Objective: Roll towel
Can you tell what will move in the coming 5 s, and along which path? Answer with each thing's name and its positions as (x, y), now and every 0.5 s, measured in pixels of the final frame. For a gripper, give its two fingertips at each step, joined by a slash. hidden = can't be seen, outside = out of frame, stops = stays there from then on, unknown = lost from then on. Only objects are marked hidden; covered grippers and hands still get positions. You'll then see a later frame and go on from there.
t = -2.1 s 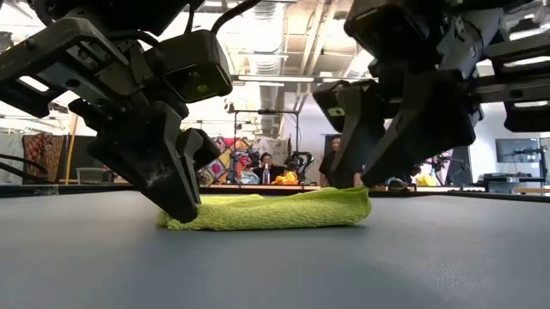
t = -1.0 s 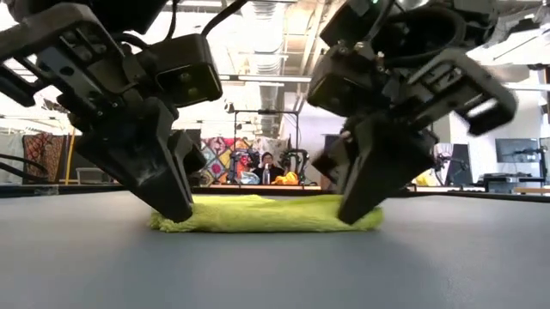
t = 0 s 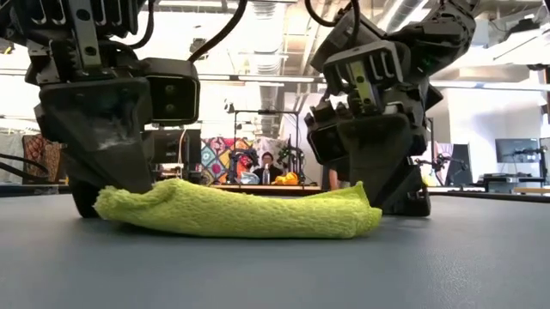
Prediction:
green towel: (241, 212) (240, 212) (239, 213) (237, 213) (231, 213) (210, 199) (195, 206) (182, 218) stops
left gripper: (142, 192)/(148, 188) (142, 191)/(147, 187) (142, 189)/(147, 186) (140, 188)/(145, 185) (131, 190)/(136, 185) (114, 186)/(122, 180) (94, 171)/(105, 166) (73, 154)/(88, 149) (123, 174)/(135, 166) (173, 194)/(181, 182) (187, 227)/(183, 209)
right gripper: (362, 204)/(357, 196) (361, 198)/(350, 193) (361, 191)/(343, 190) (357, 192)/(335, 191) (336, 227)/(325, 209) (320, 184)/(314, 176) (309, 191)/(304, 185) (298, 216)/(294, 206) (295, 217)/(291, 206) stops

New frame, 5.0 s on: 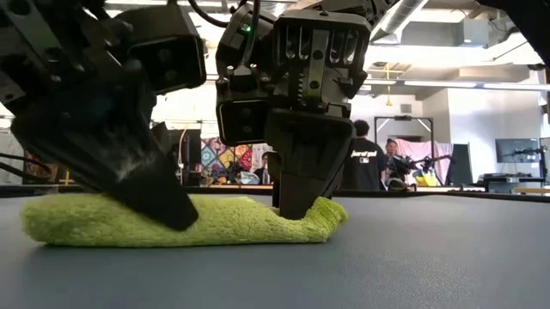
green towel: (180, 221) (182, 217) (185, 209) (192, 205) (193, 204) (189, 209) (184, 214) (185, 206) (196, 209) (206, 217) (211, 220)
left gripper: (187, 227)/(183, 209) (185, 225)/(181, 208) (187, 209)/(181, 198) (200, 200)/(192, 193) (204, 197)/(196, 191) (186, 197)/(180, 190) (168, 197)/(163, 189) (167, 144)/(167, 139) (159, 149)/(166, 146) (129, 205)/(160, 199) (127, 227)/(156, 208)
right gripper: (291, 218)/(287, 207) (303, 200)/(298, 201) (340, 154)/(329, 185) (309, 167)/(298, 160) (307, 197)/(290, 185) (307, 214)/(293, 198) (308, 231)/(297, 210) (300, 221)/(297, 206) (310, 212)/(308, 202) (313, 210)/(312, 201) (318, 206)/(317, 199)

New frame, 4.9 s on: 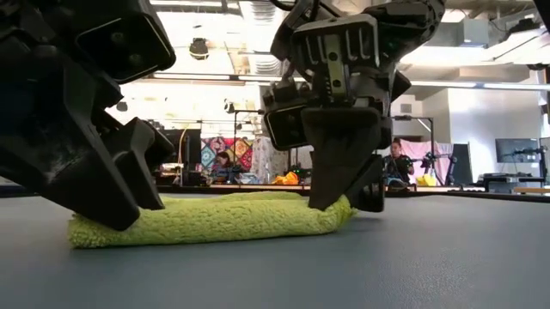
green towel: (211, 221) (212, 219) (209, 218) (209, 216) (210, 214) (208, 216) (206, 218) (205, 219) (208, 220) (228, 214) (252, 212)
left gripper: (128, 226)/(158, 208) (129, 228)/(151, 207) (137, 221)/(147, 206) (143, 213)/(149, 202) (146, 209)/(152, 199) (144, 211)/(149, 201) (141, 214)/(147, 203) (139, 217)/(146, 205) (133, 217)/(141, 203) (130, 201)/(138, 190) (131, 196)/(139, 186)
right gripper: (317, 208)/(316, 200) (325, 174)/(323, 167) (339, 105)/(334, 97) (347, 159)/(330, 157) (338, 150)/(320, 147) (350, 143)/(315, 144) (388, 156)/(314, 150) (339, 223)/(297, 198) (317, 229)/(306, 207) (344, 209)/(334, 197) (364, 223)/(354, 209)

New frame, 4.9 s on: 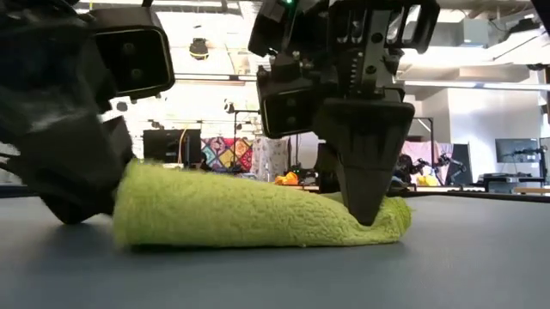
green towel: (252, 213) (251, 209) (250, 205) (248, 206) (244, 210) (239, 204) (233, 191) (223, 184) (216, 207) (202, 203) (200, 206)
left gripper: (125, 199)/(132, 189) (158, 185)/(167, 175) (191, 171)/(202, 160) (198, 185)/(205, 172) (187, 220)/(186, 201) (178, 214)/(175, 198) (171, 181)/(170, 175) (144, 163)/(147, 161) (58, 211)/(76, 199) (93, 114)/(107, 105) (157, 167)/(166, 165)
right gripper: (364, 223)/(355, 209) (361, 223)/(352, 209) (357, 222)/(349, 209) (351, 213)/(344, 202) (343, 197)/(338, 189) (334, 187)/(327, 179) (324, 182)/(315, 171) (317, 171)/(308, 162) (319, 190)/(314, 179) (300, 203)/(297, 192) (297, 203)/(293, 193)

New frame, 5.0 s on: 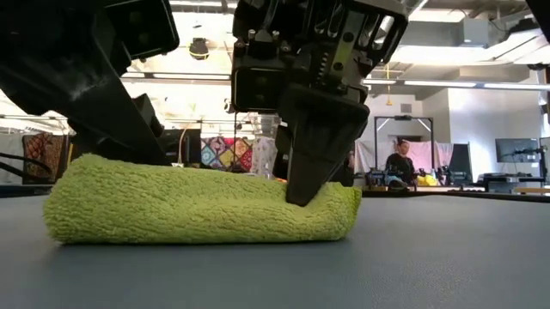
green towel: (200, 206) (198, 206) (182, 203) (162, 209) (142, 216) (136, 217) (135, 216) (133, 216) (129, 222) (124, 230) (117, 234)
left gripper: (157, 167)/(166, 165) (133, 174)/(149, 172) (119, 202)/(129, 188) (76, 207)/(93, 193) (33, 212)/(57, 199) (18, 218)/(40, 203) (10, 225)/(28, 206) (2, 231)/(15, 209) (0, 231)/(9, 209) (0, 230)/(3, 208) (0, 226)/(0, 205)
right gripper: (297, 203)/(293, 193) (292, 187)/(290, 180) (275, 167)/(274, 164) (256, 183)/(257, 177) (238, 199)/(239, 190) (264, 164)/(255, 159) (301, 115)/(279, 117) (339, 66)/(304, 75) (329, 119)/(294, 116) (307, 198)/(276, 176) (287, 245)/(262, 213)

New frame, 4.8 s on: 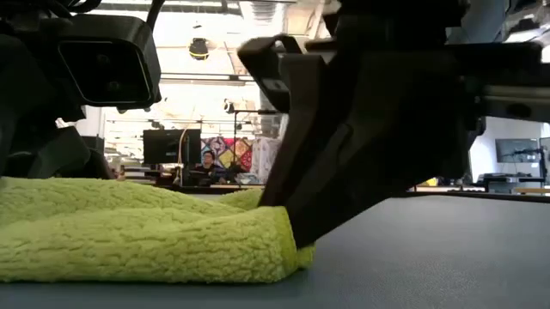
green towel: (120, 234) (113, 232) (107, 230) (107, 226) (107, 225) (103, 223) (104, 221) (110, 223) (125, 221) (47, 232) (67, 222)
left gripper: (0, 229)/(0, 208) (0, 221)/(0, 202) (0, 205)/(0, 191) (0, 172)/(0, 163) outside (0, 103)/(27, 105) outside outside (0, 219)/(13, 202) (0, 215)/(0, 202) (0, 211)/(0, 198)
right gripper: (294, 245)/(265, 213) (276, 246)/(259, 214) (264, 248)/(257, 215) (277, 251)/(268, 217) (283, 251)/(273, 217) (276, 244)/(267, 213) (266, 236)/(259, 208) (261, 228)/(254, 202) (253, 215)/(246, 193) (226, 170)/(241, 199) (265, 164)/(280, 194)

